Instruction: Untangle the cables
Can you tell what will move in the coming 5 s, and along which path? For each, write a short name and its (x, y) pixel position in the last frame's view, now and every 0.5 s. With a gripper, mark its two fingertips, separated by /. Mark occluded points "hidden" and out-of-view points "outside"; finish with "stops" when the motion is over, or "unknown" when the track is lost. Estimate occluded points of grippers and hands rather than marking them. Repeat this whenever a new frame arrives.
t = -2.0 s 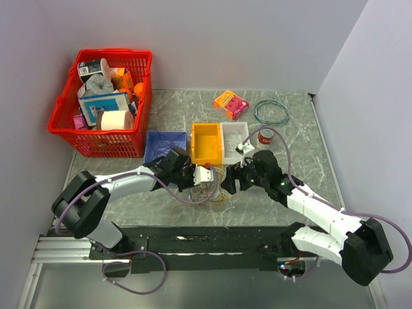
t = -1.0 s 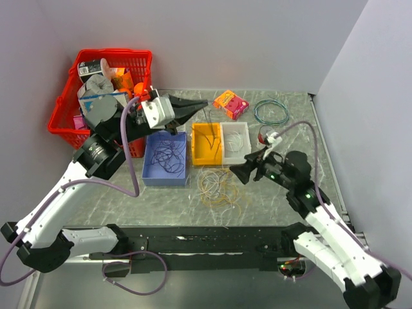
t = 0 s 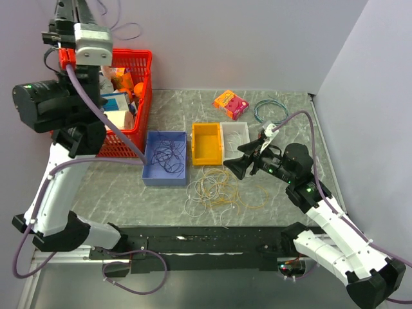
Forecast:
thin purple cable: (118, 27) (142, 85) (159, 118) (154, 126) (157, 138) (164, 149) (167, 152) stops
thin white cable: (210, 190) (210, 190) (210, 190) (210, 190) (210, 190) (210, 190) (210, 190) (210, 190) (210, 190) (208, 184) (234, 156)
thin white cable: (202, 196) (202, 196) (202, 196) (202, 196) (202, 196) (202, 196) (202, 196) (202, 196) (202, 196) (201, 198) (198, 204)
robot's left gripper: outside (129, 23)/(129, 23) (149, 77)/(149, 77) (122, 48)/(122, 48) (140, 78)/(141, 78) (156, 114)/(156, 114) (157, 140)/(168, 160) (159, 151)/(171, 172) (154, 159)/(170, 176) stops
robot's right gripper: (224, 161)/(237, 147) (225, 164)/(239, 151) (228, 166)/(242, 154) (228, 166)/(242, 154) (228, 167)/(243, 154) (229, 168)/(243, 156) (226, 174)/(240, 166) (216, 173)/(227, 168) (214, 173)/(216, 172) (209, 160)/(209, 160) (258, 125)/(258, 125)

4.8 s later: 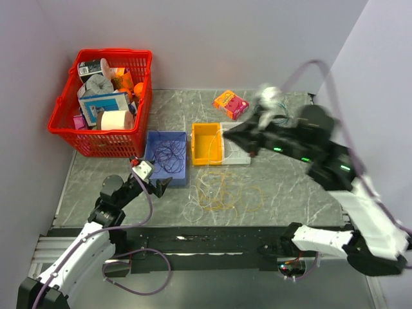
thin white cable: (211, 168) (280, 130) (249, 101) (248, 100) (238, 100) (245, 97) (236, 103) (235, 124) (231, 135) (230, 141) (231, 142)
thin yellow cable: (231, 194) (234, 203) stops
thin yellow cable: (218, 198) (220, 210) stops
robot's right gripper: (223, 133)/(223, 133) (293, 107)/(293, 107) (262, 77)/(262, 77) (252, 71)/(252, 71) (249, 65)/(249, 65) (256, 52)/(256, 52) (248, 62)/(248, 62) (244, 100)/(244, 100) (237, 127)/(237, 127) (237, 137)/(237, 137) (231, 143)/(243, 143)

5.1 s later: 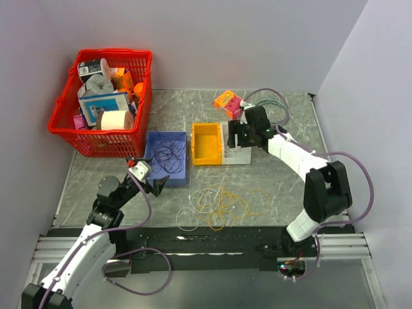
thin white cable: (198, 208) (198, 208) (198, 208) (198, 208) (198, 208) (203, 179) (203, 131) (203, 142) (203, 147) (206, 149) (210, 149)
robot's left gripper: (152, 160)/(169, 176) (161, 167)/(174, 185) (186, 179)/(190, 195) (200, 186)/(202, 199) (196, 193)/(196, 193) (206, 164)/(206, 164) (193, 91)/(193, 91) (196, 110)/(196, 110) (199, 118)/(199, 118) (197, 119)/(197, 119) (195, 121)/(196, 123)
robot's right gripper: (228, 144)/(244, 142) (209, 159)/(230, 151) (211, 190)/(230, 185) (223, 195)/(240, 192) (223, 195)/(239, 192) (225, 195)/(241, 192) (226, 185)/(244, 180) (237, 167)/(252, 145) (192, 145)/(206, 124) (183, 134)/(190, 126) (198, 127)/(198, 127)

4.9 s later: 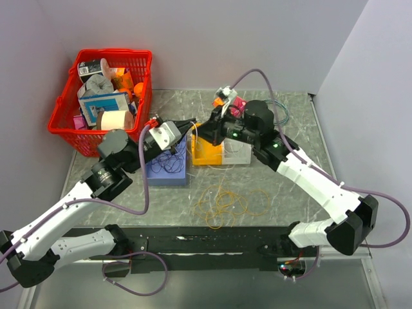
thin white cable: (206, 151) (235, 137) (239, 132) (236, 132) (237, 134) (236, 136) (236, 141) stops
thin yellow cable: (234, 203) (234, 203) (234, 203) (234, 203) (234, 203) (234, 203) (234, 203) (234, 203) (234, 203) (234, 202) (232, 194)
robot's left gripper: (196, 120)/(196, 120) (186, 130)/(198, 154) (179, 131)/(192, 156) (171, 131)/(186, 154) (170, 131)/(185, 154) (169, 130)/(184, 153) (169, 130)/(184, 153) (168, 130)/(184, 153) (166, 136)/(182, 156) (159, 143)/(176, 161) (158, 143)/(175, 161)
robot's right gripper: (193, 130)/(193, 130) (232, 110)/(232, 110) (238, 105)/(238, 105) (242, 107)/(242, 107) (248, 107)/(248, 107) (235, 117)/(235, 117) (232, 129)/(232, 129) (230, 127)/(242, 128) (215, 139)/(234, 131) (209, 191)/(225, 184) (215, 172)/(215, 172)

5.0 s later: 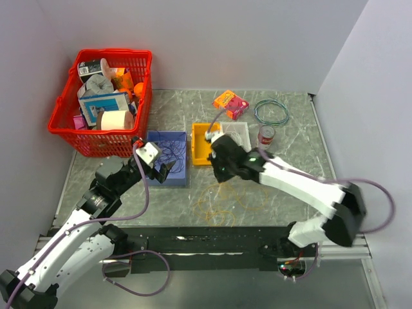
thin yellow cable: (233, 197) (219, 168) (218, 164) (219, 160) (245, 135) (288, 123) (277, 111) (260, 101) (238, 94) (218, 87) (232, 80)
thin yellow cable: (216, 209) (213, 195) (216, 201) (213, 189) (202, 191) (202, 199) (200, 208) stops
robot's left gripper: (158, 143)/(175, 160) (161, 145)/(177, 164) (191, 160)/(197, 184) (202, 168)/(202, 168) (184, 181)/(184, 181) (172, 193)/(172, 193) (165, 194)/(165, 194) (142, 198)/(142, 198) (164, 187)/(164, 187) (171, 192)/(171, 192) (171, 189)/(171, 189)
robot's right gripper: (216, 176)/(216, 176) (230, 133)/(230, 133) (212, 133)/(212, 133) (219, 135)/(219, 135) (276, 90)/(276, 90) (339, 67)/(339, 67) (317, 48)/(317, 48) (374, 37)/(374, 37) (289, 45)/(289, 45) (236, 54)/(236, 54) (236, 37)/(236, 37)

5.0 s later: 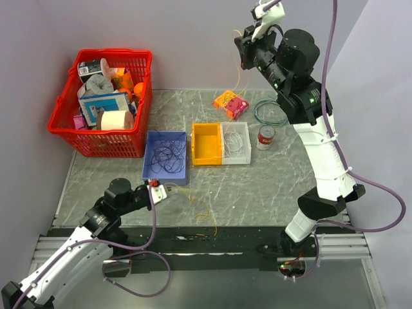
thin yellow cable: (232, 80) (229, 74) (221, 82) (214, 107) (209, 127) (208, 136) (207, 143) stops
thin yellow cable: (197, 207) (197, 207) (197, 207) (197, 207) (197, 207) (197, 207) (197, 207) (196, 207) (192, 207) (191, 199) (204, 155)
robot's left gripper: (171, 189)/(171, 189) (171, 189)/(171, 189) (171, 189)/(171, 189) (171, 189)/(171, 189) (171, 189)/(171, 189) (170, 188)/(170, 188) (170, 188)/(170, 188) (172, 185)/(172, 185) (173, 183)/(173, 183) (175, 174)/(175, 174) (160, 162)/(174, 182)
robot's right gripper: (235, 38)/(235, 38) (232, 28)/(232, 28) (222, 40)/(222, 40) (212, 68)/(212, 68) (204, 97)/(204, 97) (204, 128)/(204, 128) (194, 130)/(211, 121) (181, 194)/(185, 174) (174, 195)/(180, 185) (171, 189)/(172, 187) (193, 151)/(193, 151)

